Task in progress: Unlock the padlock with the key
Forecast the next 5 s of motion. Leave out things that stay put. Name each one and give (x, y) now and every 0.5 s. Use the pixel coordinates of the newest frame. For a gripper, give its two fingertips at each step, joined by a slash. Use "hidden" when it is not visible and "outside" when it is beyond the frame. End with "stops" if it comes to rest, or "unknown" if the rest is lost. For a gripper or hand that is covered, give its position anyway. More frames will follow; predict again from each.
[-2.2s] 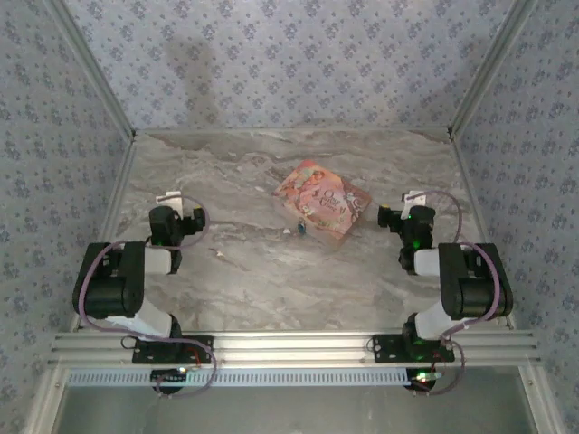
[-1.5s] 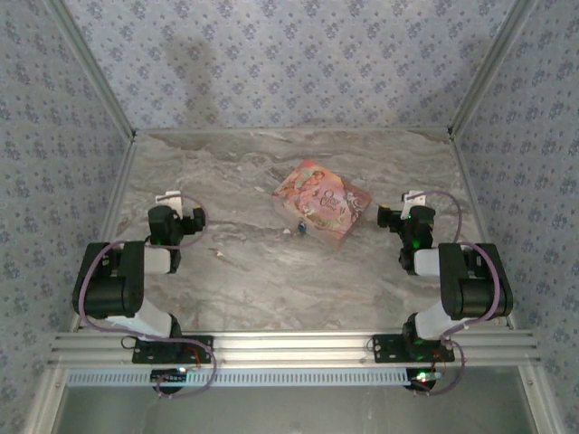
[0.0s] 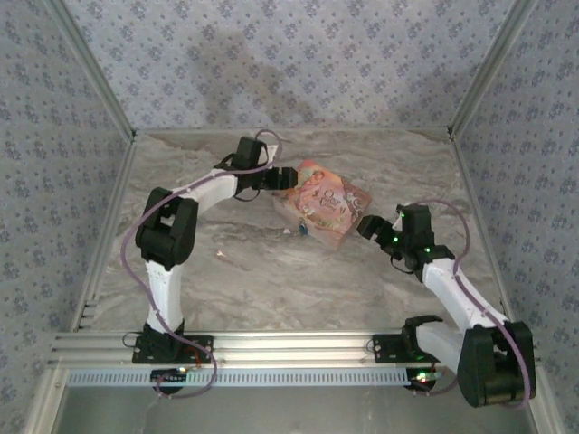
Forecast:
pink illustrated box: (322, 202) (314, 207) (305, 213) (298, 218) stops
small blue padlock: (303, 228) (301, 235) (300, 241) (298, 247) stops
robot's left gripper: (279, 181)/(296, 180) (283, 198)/(299, 197) (264, 217)/(283, 215) (240, 221)/(262, 216) (207, 246)/(223, 239) (204, 255)/(216, 249) (211, 256)/(219, 251) (215, 248)/(215, 248) (225, 226)/(225, 226) (273, 208)/(273, 208) (298, 219)/(298, 219)
robot's right gripper: (361, 225)/(381, 239) (351, 208)/(370, 221) (327, 202)/(347, 211) (325, 207)/(347, 216) (331, 211)/(355, 214) (325, 237)/(349, 236) (328, 241)/(351, 240) (328, 244)/(352, 243) (321, 239)/(344, 239) (300, 237)/(308, 233) (294, 227)/(303, 219)

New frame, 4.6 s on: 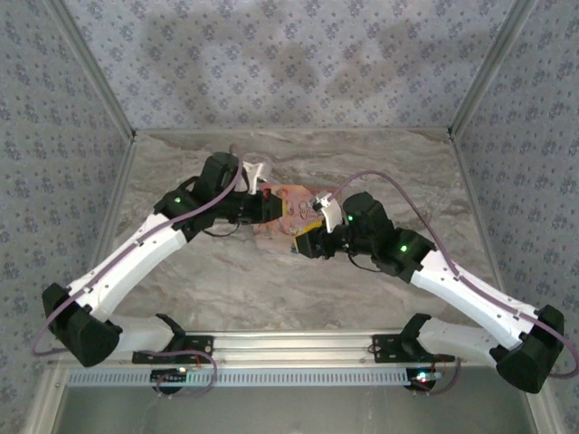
robot's left gripper: (285, 210)/(285, 210) (299, 219)/(299, 219) (301, 222)/(303, 222) (288, 215)/(297, 217) (284, 220)/(292, 222) (300, 216)/(308, 218) (304, 220)/(310, 221) (307, 222)/(307, 222) (307, 218)/(307, 218) (308, 222)/(308, 222) (307, 227)/(307, 227)
robot's right gripper: (294, 239)/(304, 232) (295, 226)/(303, 220) (301, 226)/(301, 225) (309, 220)/(310, 220) (307, 213)/(307, 213) (301, 233)/(302, 232) (304, 231)/(304, 231) (304, 231)/(305, 231) (310, 231)/(317, 223) (308, 229)/(313, 223) (305, 235)/(310, 227)

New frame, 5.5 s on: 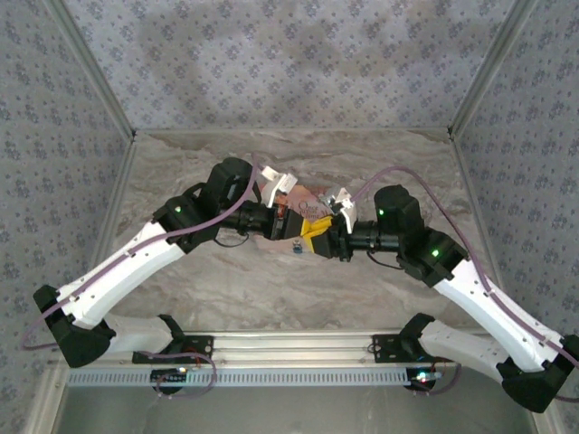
small metal key: (308, 229) (310, 230) (309, 225) (307, 218) (307, 213) (308, 215) (308, 221) (310, 226) (312, 230) (314, 234) (315, 235)
robot's left gripper: (308, 227)/(308, 227) (310, 228)/(310, 228) (298, 219)/(308, 224) (293, 220)/(304, 226) (300, 212)/(307, 220) (306, 214)/(308, 218) (306, 220)/(306, 220) (305, 221)/(305, 221) (311, 233)/(311, 233) stops
robot's right gripper: (304, 239)/(307, 232) (307, 236)/(307, 235) (308, 230)/(308, 230) (312, 213)/(312, 213) (311, 212)/(311, 212) (310, 212)/(310, 212) (311, 216)/(311, 215) (325, 224)/(330, 220) (321, 231)/(325, 223) (318, 232)/(320, 227) (318, 233)/(318, 232)

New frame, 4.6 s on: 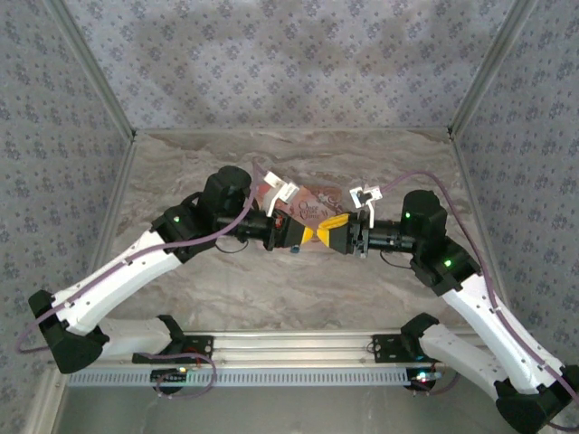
small metal key: (315, 235) (315, 235) (314, 226) (315, 211) hidden hidden hidden hidden (313, 211) stops
robot's left gripper: (311, 234)/(311, 234) (310, 232)/(310, 232) (294, 214)/(304, 218) (299, 213)/(311, 209) (306, 213)/(315, 208) (312, 211)/(315, 210) (311, 210)/(311, 210) (300, 213)/(300, 213) (307, 206)/(307, 206) (312, 204)/(312, 204) (314, 202)/(314, 202)
robot's right gripper: (318, 233)/(320, 228) (318, 233)/(318, 232) (326, 226)/(327, 225) (321, 220)/(322, 219) (314, 217)/(315, 217) (310, 219)/(311, 219) (308, 227)/(319, 216) (337, 206)/(346, 201) (321, 210)/(323, 209) (315, 214)/(315, 212) (314, 214)/(314, 214)

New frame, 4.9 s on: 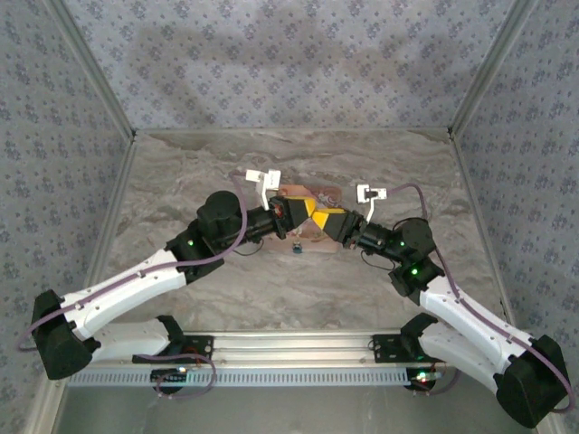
pink illustrated box: (298, 218) (298, 218) (298, 218) (298, 218) (299, 216) (301, 214) (304, 211) (304, 210) (303, 210) (307, 206) (308, 205)
small blue padlock: (297, 247) (295, 247) (297, 247) (295, 247) (296, 245) (297, 242) (297, 239) (298, 239) (298, 240) (306, 236) (311, 234)
small metal key: (315, 210) (314, 212) (317, 214) (336, 211) hidden hidden hidden hidden hidden hidden hidden
robot's left gripper: (314, 202)/(314, 202) (315, 202)/(315, 202) (314, 204)/(319, 206) (274, 224)/(288, 227) (260, 263)/(281, 261) (257, 248)/(280, 244) (263, 230)/(286, 224) (271, 243)/(295, 240) (285, 242)/(308, 242) (300, 239)/(321, 244) (310, 240)/(328, 248)
robot's right gripper: (314, 215)/(314, 214) (315, 213)/(315, 213) (319, 215)/(319, 215) (342, 211)/(342, 211) (363, 212)/(364, 212) (364, 214)/(365, 214) (362, 212)/(363, 212) (358, 178)/(358, 178) (334, 167)/(334, 167) (326, 171)/(327, 171) (325, 169)/(326, 169)

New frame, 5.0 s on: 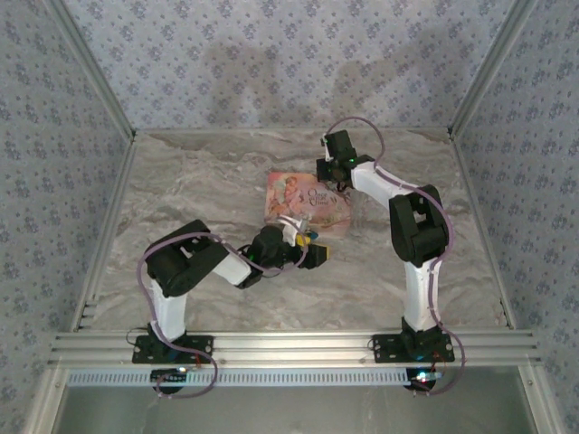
pink illustrated box: (308, 205) (302, 205) (297, 204) (293, 206) (293, 208) stops
small blue padlock: (311, 234) (304, 233) (294, 233) (285, 235) (285, 236) (288, 237) stops
robot's left gripper: (310, 240)/(328, 248) (302, 235)/(324, 242) (293, 235)/(310, 237) (289, 236)/(303, 237) (289, 239)/(301, 240) (296, 239)/(307, 239) (292, 242)/(299, 241) (290, 241)/(297, 241) (295, 243)/(304, 242) (300, 248)/(309, 248) (295, 245)/(302, 244)

